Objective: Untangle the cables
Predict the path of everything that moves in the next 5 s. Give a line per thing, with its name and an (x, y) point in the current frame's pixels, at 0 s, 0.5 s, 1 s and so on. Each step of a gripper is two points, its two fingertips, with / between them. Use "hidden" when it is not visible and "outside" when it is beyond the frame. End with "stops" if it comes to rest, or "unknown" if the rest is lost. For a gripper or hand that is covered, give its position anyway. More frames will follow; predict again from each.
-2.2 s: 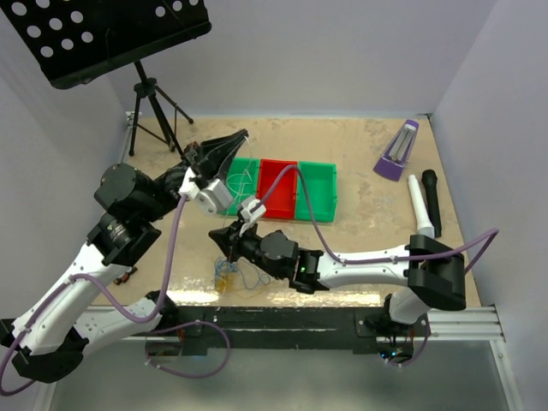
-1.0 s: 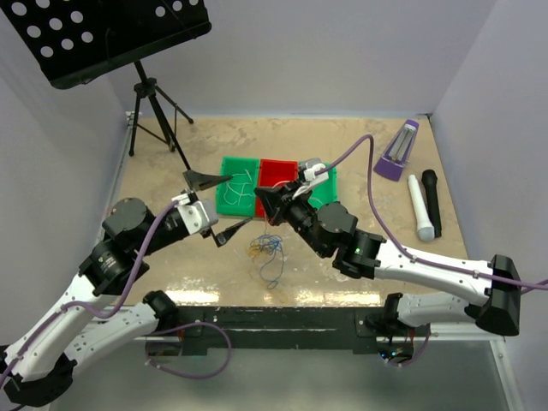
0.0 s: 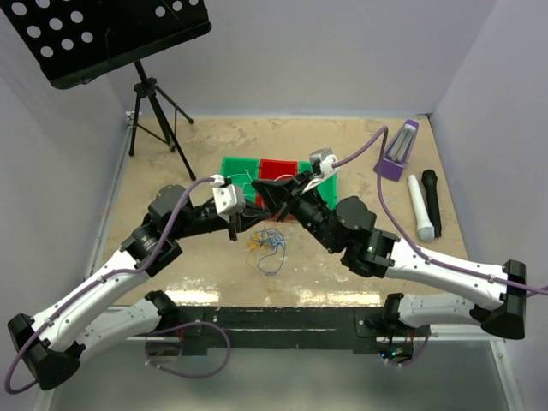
yellow cable: (255, 243) (245, 229) (250, 214) (246, 226) (251, 224) (255, 231) (252, 228) (250, 228) (247, 220) (244, 198) (233, 159)
white cable: (272, 197) (270, 190) (273, 183) (271, 187) (272, 187) (268, 192) (269, 192) (267, 191) (263, 182) (251, 158) (204, 103)
blue cable: (271, 253) (258, 245) (265, 226) (260, 237) (264, 235) (272, 236) (266, 233) (257, 235) (258, 231) (261, 226) (273, 258)
blue cable: (271, 238) (261, 230) (268, 213) (264, 220) (267, 217) (268, 217) (264, 214) (256, 215) (253, 216) (257, 211) (250, 211)
robot's left gripper: (273, 213)/(273, 213) (268, 196)/(268, 196) (266, 185)/(266, 185) (268, 188)/(268, 188) (269, 190)/(269, 190) (270, 193)/(270, 193) (270, 195)/(270, 195) (271, 192)/(271, 192) (266, 177)/(266, 177) (251, 140)/(251, 140) (195, 89)/(195, 89)
robot's right gripper: (254, 181)/(254, 181) (267, 206)/(282, 196) (269, 239)/(278, 232) (261, 230)/(272, 224) (258, 230)/(269, 224) (262, 220)/(272, 218) (264, 214)/(267, 214) (261, 219)/(261, 219) (261, 224)/(261, 224) (262, 228)/(262, 228) (284, 261)/(284, 261)

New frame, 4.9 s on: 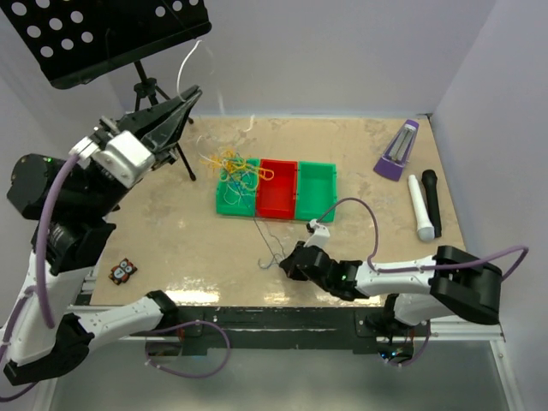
yellow cable: (240, 168) (213, 134) (156, 131) (183, 148) (212, 153) (194, 161) (206, 192) (204, 203) (214, 208) stops
white cable: (211, 111) (186, 81) (115, 80) (145, 104) (193, 120) (177, 127) (189, 161) (188, 173) (198, 180) (203, 182) (202, 182)
blue cable: (272, 256) (275, 262) (252, 289) (242, 297) (242, 294) (240, 296) (240, 296) (285, 203) (319, 162) (319, 159) (314, 182)
blue cable: (253, 212) (242, 207) (225, 208) (237, 221) (243, 217) (217, 221) (226, 237) (228, 240) (230, 249) stops
robot's left gripper: (200, 86)/(200, 86) (171, 39)/(171, 39) outside (148, 42)/(148, 42) (199, 74)/(199, 74) (178, 73)/(178, 73) (199, 138)/(199, 138) (193, 145)/(193, 145) (207, 157)/(207, 157) (211, 160)/(211, 160) (213, 160)/(213, 160)
robot's right gripper: (282, 263)/(282, 263) (288, 264)/(288, 264) (283, 272)/(283, 272) (291, 258)/(294, 259) (288, 252)/(305, 255) (258, 273)/(275, 267) (257, 274)/(257, 274) (301, 165)/(301, 165) (322, 142)/(322, 142) (323, 133)/(323, 133) (310, 171)/(310, 171)

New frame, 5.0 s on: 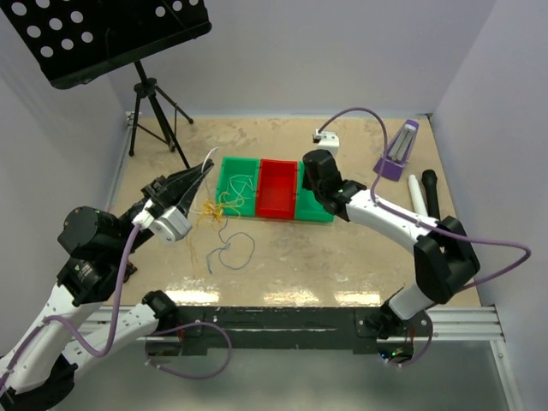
yellow cable: (214, 212) (217, 212) (217, 208) (217, 202) (217, 202) (217, 200) (216, 196) (206, 179) (188, 190) (208, 187) (206, 207)
white cable: (202, 182) (205, 182) (205, 179) (206, 173) (204, 171) (203, 169) (200, 166) (184, 150) (175, 152) (188, 162) (191, 171)
blue cable: (231, 248) (234, 250) (232, 247) (231, 245) (229, 247) (229, 248) (231, 251) (241, 259) (268, 228) (317, 147) (313, 165)
robot's left gripper: (213, 160)/(213, 160) (214, 160)/(214, 160) (216, 157)/(216, 157) (215, 148)/(215, 148) (212, 144)/(212, 144) (211, 143)/(211, 143) (211, 143)/(211, 143) (187, 112)/(187, 112) (184, 126)/(184, 126) (189, 139)/(189, 139) (195, 143)/(195, 143)
robot's right gripper: (310, 172)/(310, 172) (301, 185)/(314, 185) (291, 172)/(308, 168) (249, 246)/(261, 230) (216, 230)/(226, 218) (218, 224)/(224, 217) (224, 223)/(224, 223) (251, 251)/(251, 251) (267, 193)/(267, 193) (302, 114)/(302, 114) (308, 110)/(308, 110)

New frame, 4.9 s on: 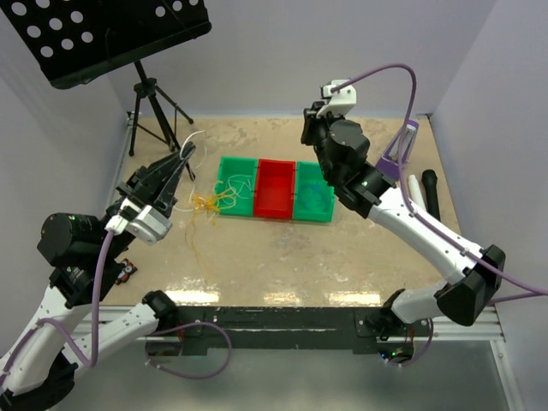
yellow cable: (208, 205) (200, 211) (211, 198) (205, 204) (215, 190) (220, 197) (225, 203) (226, 193) (225, 185) (222, 188) (226, 194)
white cable: (191, 171) (191, 171) (193, 171) (192, 171) (196, 169) (207, 169) (218, 169) (220, 165) (215, 163) (211, 164) (216, 167)
blue cable: (313, 161) (312, 177) (311, 189) (311, 194) stops
robot's left gripper: (194, 143)/(194, 143) (196, 144)/(196, 144) (196, 144)/(196, 144) (197, 145)/(197, 145) (199, 145)/(199, 145) (199, 145)/(199, 145) (220, 145)/(220, 145) (225, 141)/(225, 141) (220, 140)/(220, 140) stops
robot's right gripper: (307, 109)/(307, 109) (312, 131)/(312, 131) (303, 164)/(303, 164) (302, 183)/(305, 183) (295, 182)/(312, 184) (295, 166)/(307, 168) (263, 205)/(275, 195) (217, 241)/(231, 224) (193, 224)/(207, 212) (200, 217)/(200, 216) (220, 226)/(220, 226)

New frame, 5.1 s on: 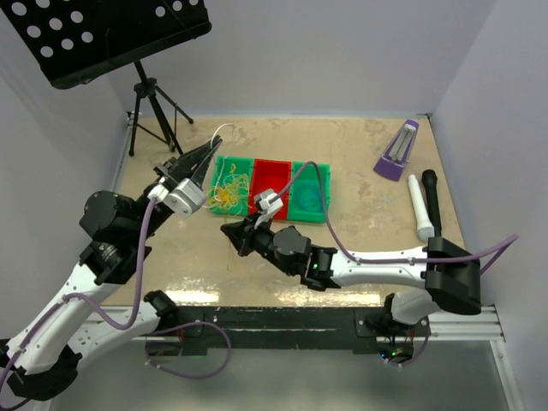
yellow cable: (228, 194) (236, 191) (238, 204) (232, 222) (244, 238) (227, 234) (230, 234) (239, 235) (275, 233) (299, 226) (282, 232)
white cable: (218, 167) (223, 158) (223, 175) (227, 190) (240, 200) (235, 203) (235, 203) (233, 204) (253, 204) (263, 210) (268, 236)
robot's left gripper: (219, 136)/(219, 136) (224, 120)/(224, 120) (216, 145)/(216, 145) (222, 177)/(222, 177) (235, 193)/(235, 193) (237, 194)/(237, 194) (238, 194)/(238, 194) (236, 192)/(236, 192) (236, 193)/(236, 193) (229, 209)/(229, 209) (237, 198)/(246, 237)
robot's right gripper: (223, 227)/(223, 227) (236, 232)/(236, 232) (247, 242)/(247, 242) (266, 252)/(269, 251) (259, 252)/(272, 246) (253, 237)/(264, 232) (245, 232)/(245, 232) (266, 237)/(266, 237) (306, 238)/(306, 238) (336, 222)/(336, 222) (296, 221)/(296, 221)

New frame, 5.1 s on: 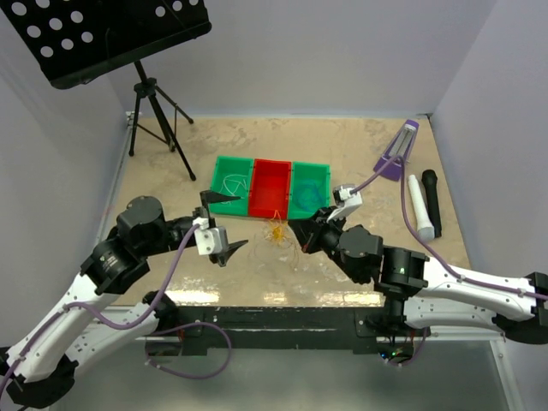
yellow cable: (277, 234) (267, 240) (271, 240) (270, 244) (273, 241) (277, 229) (263, 219) (259, 230) (253, 246) (272, 243) (267, 240)
white cable: (269, 241) (264, 245) (265, 247) (266, 250) (266, 249) (265, 238) (246, 227) (245, 251) (251, 260) (264, 257) (260, 254)
robot's left gripper: (241, 199)/(248, 239) (259, 224)/(260, 240) (263, 224)/(263, 236) (264, 240)/(264, 240) (262, 237)/(262, 237) (258, 229)/(258, 229) (248, 186)/(248, 186) (228, 152)/(228, 152) (169, 86)/(169, 86) (242, 180)/(247, 194) (261, 221)/(261, 240)
robot's right gripper: (290, 220)/(290, 220) (279, 225)/(279, 225) (279, 224)/(279, 224) (270, 225)/(270, 225) (277, 224)/(277, 224) (297, 219)/(297, 219) (286, 234)/(286, 234) (282, 251)/(282, 251) (286, 254)/(286, 254) (291, 245)/(291, 245) (284, 237)/(284, 237)

